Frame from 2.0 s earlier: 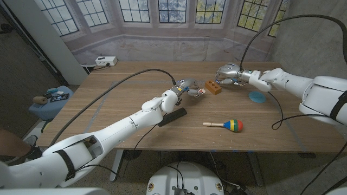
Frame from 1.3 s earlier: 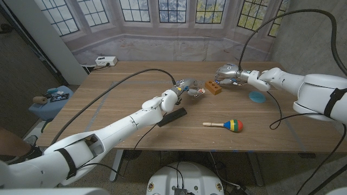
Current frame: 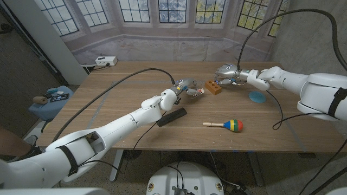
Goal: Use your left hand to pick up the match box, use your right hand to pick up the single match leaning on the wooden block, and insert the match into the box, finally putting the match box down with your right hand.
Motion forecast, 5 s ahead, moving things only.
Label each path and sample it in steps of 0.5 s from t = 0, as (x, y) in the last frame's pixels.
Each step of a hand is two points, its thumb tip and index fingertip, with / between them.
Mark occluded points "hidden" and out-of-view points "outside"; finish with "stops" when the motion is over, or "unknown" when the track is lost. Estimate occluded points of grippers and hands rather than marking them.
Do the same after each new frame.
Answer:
wooden match: (215, 83) (215, 83) (215, 83) (215, 83) (215, 83) (215, 82) (215, 82) (215, 80) (215, 77) (216, 76) (217, 75)
right robot hand: (218, 82)/(215, 81) (218, 83)/(215, 81) (218, 83)/(215, 81) (218, 82)/(215, 81) (217, 82)/(215, 80) (216, 81)/(215, 80) (217, 81)/(215, 80) (217, 80)/(215, 78) (217, 77)/(215, 75) (219, 76)/(217, 74) (220, 75)/(218, 73)

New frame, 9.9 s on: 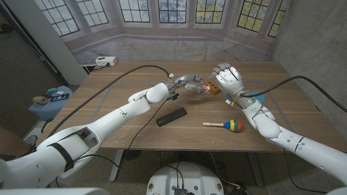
wooden match: (211, 76) (211, 78) (212, 79) (213, 80) (214, 82) (215, 84) (214, 84) (213, 83) (211, 83) stops
right robot hand: (215, 77)/(213, 74) (214, 78)/(213, 76) (215, 79)/(213, 76) (216, 80)/(215, 77) (217, 81)/(216, 79) (218, 83)/(217, 80) (217, 83)/(216, 81) (216, 82)/(214, 80) (214, 81)/(212, 79) stops

